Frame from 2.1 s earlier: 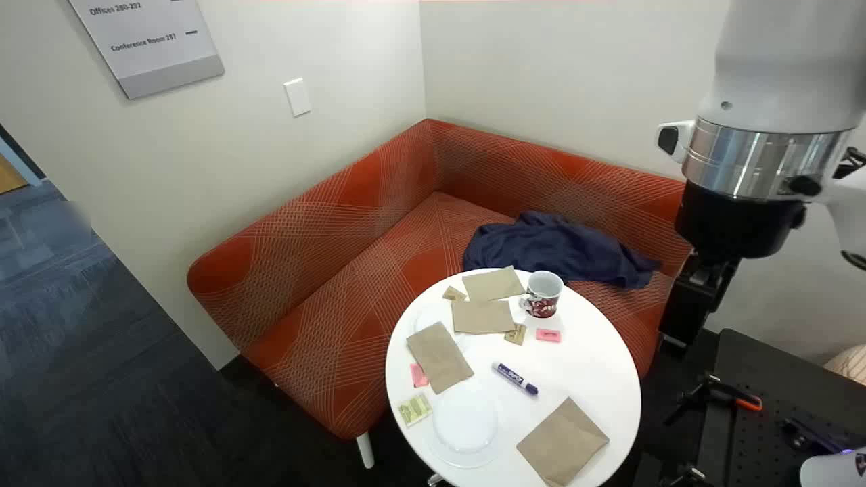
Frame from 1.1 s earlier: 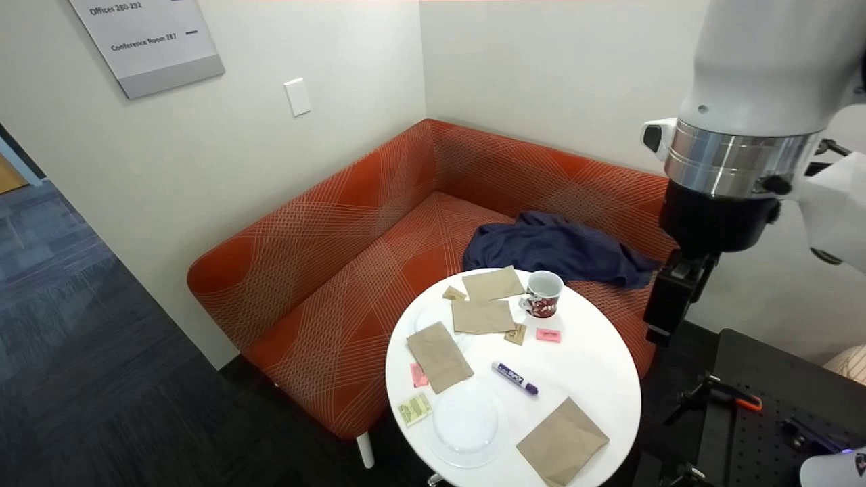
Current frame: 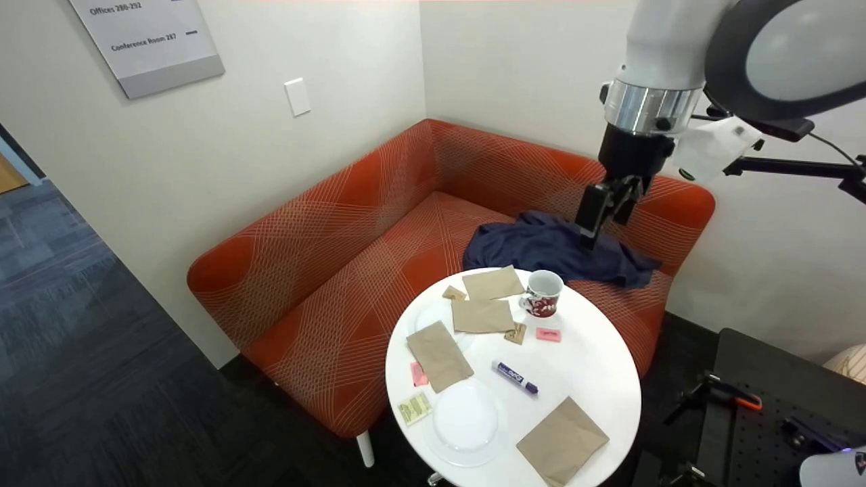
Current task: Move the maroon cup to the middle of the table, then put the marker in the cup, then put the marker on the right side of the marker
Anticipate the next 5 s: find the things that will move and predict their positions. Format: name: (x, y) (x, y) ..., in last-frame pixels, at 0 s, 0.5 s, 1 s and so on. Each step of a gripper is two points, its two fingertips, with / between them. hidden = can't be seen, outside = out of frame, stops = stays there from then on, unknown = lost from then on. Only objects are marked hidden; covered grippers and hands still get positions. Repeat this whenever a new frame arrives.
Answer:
gripper: (616, 223)/(586, 246) (607, 206)/(573, 219) (609, 213)/(570, 218) (605, 226)/(564, 223) (588, 236)/(548, 229) (564, 246)/(526, 239) (565, 248)/(527, 241) (561, 258)/(524, 251) (559, 263)/(523, 256) (559, 268)/(525, 260) (559, 273)/(526, 263)

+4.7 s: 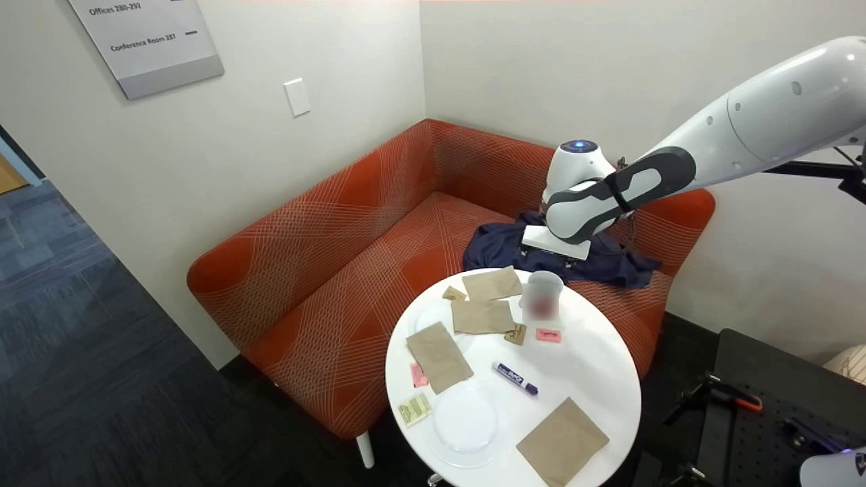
maroon and white cup: (543, 295) (543, 295) (543, 295) (543, 295) (543, 295) (543, 295) (541, 294) (551, 300) (561, 308) (561, 320) (556, 333)
gripper: (560, 270)/(527, 261) (553, 273)/(520, 264) (541, 277)/(509, 268) (544, 281)/(512, 273) (544, 285)/(513, 278) (532, 287)/(518, 284) (528, 287)/(524, 286) (538, 290)/(535, 290) (548, 300)/(544, 299) (547, 317)/(543, 317) (540, 331)/(536, 332)

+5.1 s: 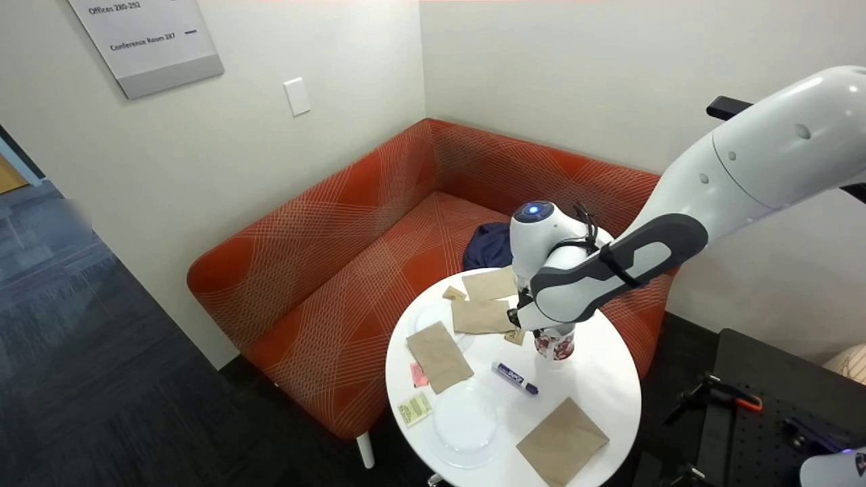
maroon and white cup: (555, 334) (554, 339) (549, 344) (539, 345) (539, 345) (539, 345) (539, 345) (539, 345) (539, 345) (539, 345) hidden
gripper: (539, 333)/(535, 333) (537, 338)/(533, 339) (534, 343)/(530, 345) (527, 345)/(522, 347) (532, 337)/(508, 345) (547, 325)/(512, 338) (557, 306)/(524, 324) (549, 301)/(517, 323) (539, 321)/(508, 346) (535, 345)/(504, 373) (525, 359)/(495, 387)

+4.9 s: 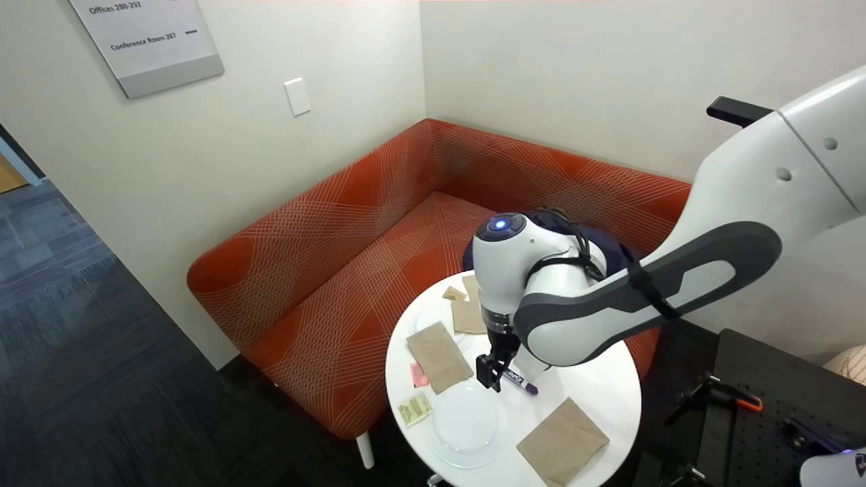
gripper: (526, 358)/(496, 386) (522, 364)/(494, 392) (525, 358)/(502, 389) (524, 358)/(501, 388) (525, 359)/(502, 390) (522, 357)/(501, 388) (516, 356)/(497, 387) (509, 357)/(491, 388) (502, 359)/(487, 385) (495, 367)/(489, 376) (495, 364)/(490, 371)

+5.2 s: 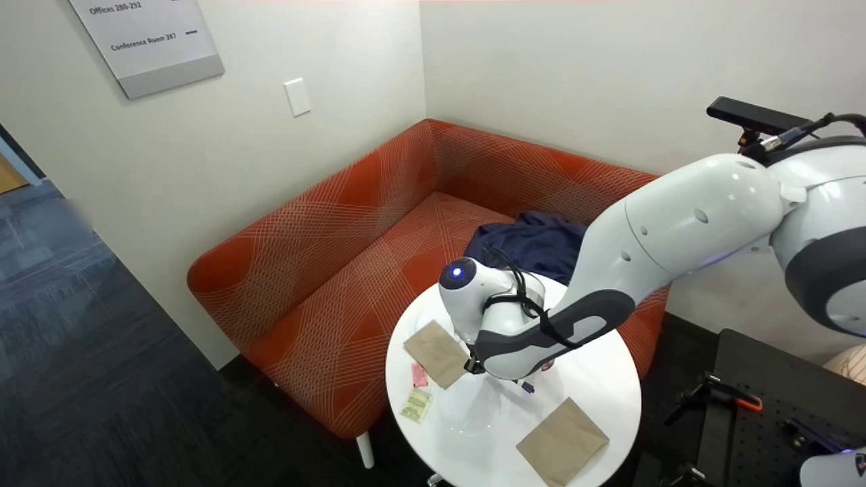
purple marker: (513, 376) (512, 359) (517, 342) (527, 341) (524, 340) (514, 328) hidden hidden hidden hidden hidden
gripper: (493, 360)/(489, 367) (492, 340)/(487, 347) (499, 325)/(494, 332) (507, 319)/(501, 327) (501, 316)/(495, 323) (494, 301)/(486, 306) (501, 283)/(492, 286) (519, 274)/(510, 276) (538, 272)/(528, 272) (548, 267)/(538, 267) (545, 271)/(535, 270)

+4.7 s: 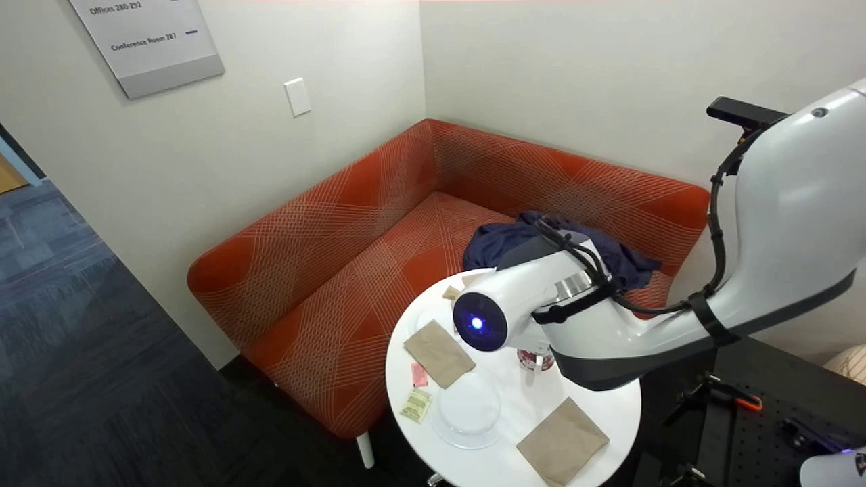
gripper: (546, 269)/(536, 268) (547, 273)/(537, 272) (555, 280)/(545, 277) (552, 286)/(543, 283) (551, 291)/(543, 288) (547, 299)/(538, 296) (545, 310)/(531, 305) (550, 309)/(515, 297) (550, 307)/(513, 296) (560, 289)/(518, 284) (576, 270)/(531, 275)

